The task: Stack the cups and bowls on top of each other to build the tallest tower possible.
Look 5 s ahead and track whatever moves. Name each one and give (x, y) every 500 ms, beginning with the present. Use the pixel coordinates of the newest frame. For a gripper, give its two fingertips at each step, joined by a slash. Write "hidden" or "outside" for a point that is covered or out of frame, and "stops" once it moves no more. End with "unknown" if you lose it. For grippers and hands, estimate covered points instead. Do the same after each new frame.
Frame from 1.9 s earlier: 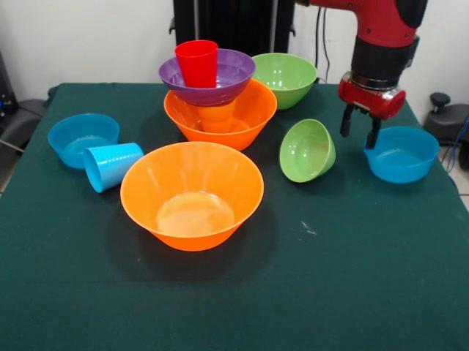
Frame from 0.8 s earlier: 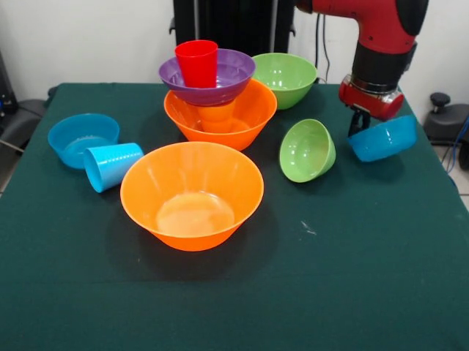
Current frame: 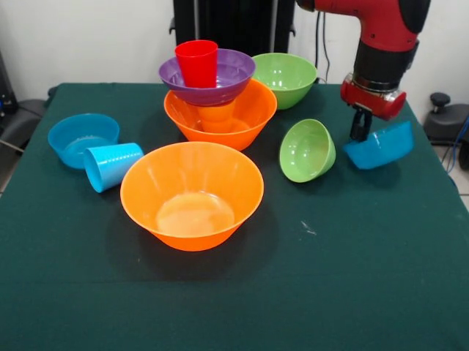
blue plastic bowl: (380, 146) (392, 157) (394, 159) (394, 159) (394, 159) (394, 159) (394, 159) (393, 158) (388, 156) (378, 152) (374, 153)
gripper: (358, 140)/(358, 140) (373, 129)/(373, 129) (386, 115)/(386, 115) (395, 120)/(373, 112) (392, 120)/(371, 112) (382, 126)/(362, 117) (372, 133)/(353, 123) (367, 137)/(348, 127) (364, 138)/(346, 127) (368, 138)/(350, 128) (373, 140)/(354, 130)

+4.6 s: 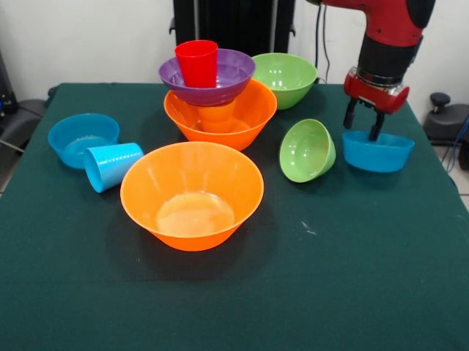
blue plastic bowl: (377, 151) (373, 154) (374, 160) (391, 164) (394, 162) (408, 151) (427, 132) (436, 111) (421, 90) (376, 79) (359, 67)
gripper: (369, 138)/(351, 128) (373, 140)/(354, 130) (374, 146)/(355, 137) (364, 143)/(364, 143) (367, 141)/(367, 141) (381, 130)/(381, 130) (398, 111)/(398, 111) (406, 89)/(406, 89) (397, 62)/(397, 62) (344, 55)/(344, 55) (328, 45)/(328, 45)

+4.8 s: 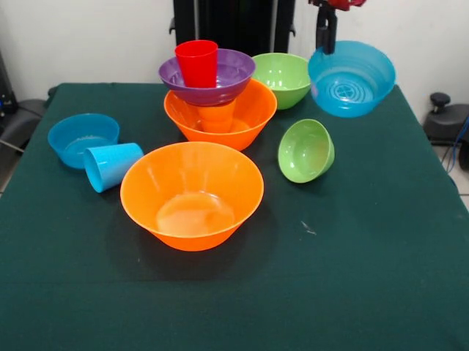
blue plastic bowl: (351, 78) (370, 51) (394, 23) (379, 6) (348, 3) (322, 10) (321, 14) (308, 19) (307, 19) (303, 14) (299, 3)
gripper: (326, 54)/(326, 54) (343, 28)/(343, 28) outside outside outside outside outside outside outside outside outside

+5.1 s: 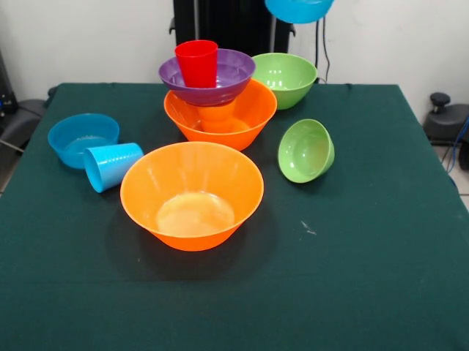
blue plastic bowl: (298, 0) (299, 0) (280, 0) (268, 1) (262, 1) (250, 1) (233, 1) (218, 1) (212, 4) (208, 9) (212, 11)

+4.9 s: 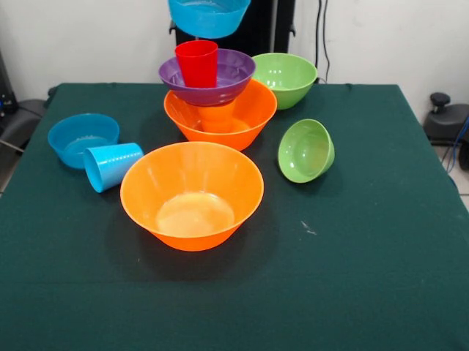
blue plastic bowl: (209, 11) (224, 12) (229, 14) (231, 14) (228, 14) (229, 15) (236, 17) (236, 18) (227, 16) (224, 13) (229, 10)
gripper: outside outside outside outside outside outside outside (209, 1)/(209, 1) outside outside outside

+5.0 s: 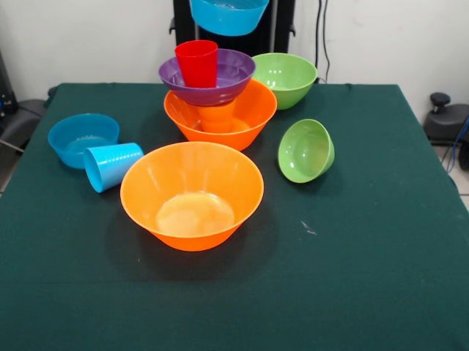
blue plastic bowl: (229, 10) (226, 8) (227, 7) (230, 6) (231, 6) (232, 5) (233, 4) (238, 8) (230, 14) (219, 14) (210, 13)

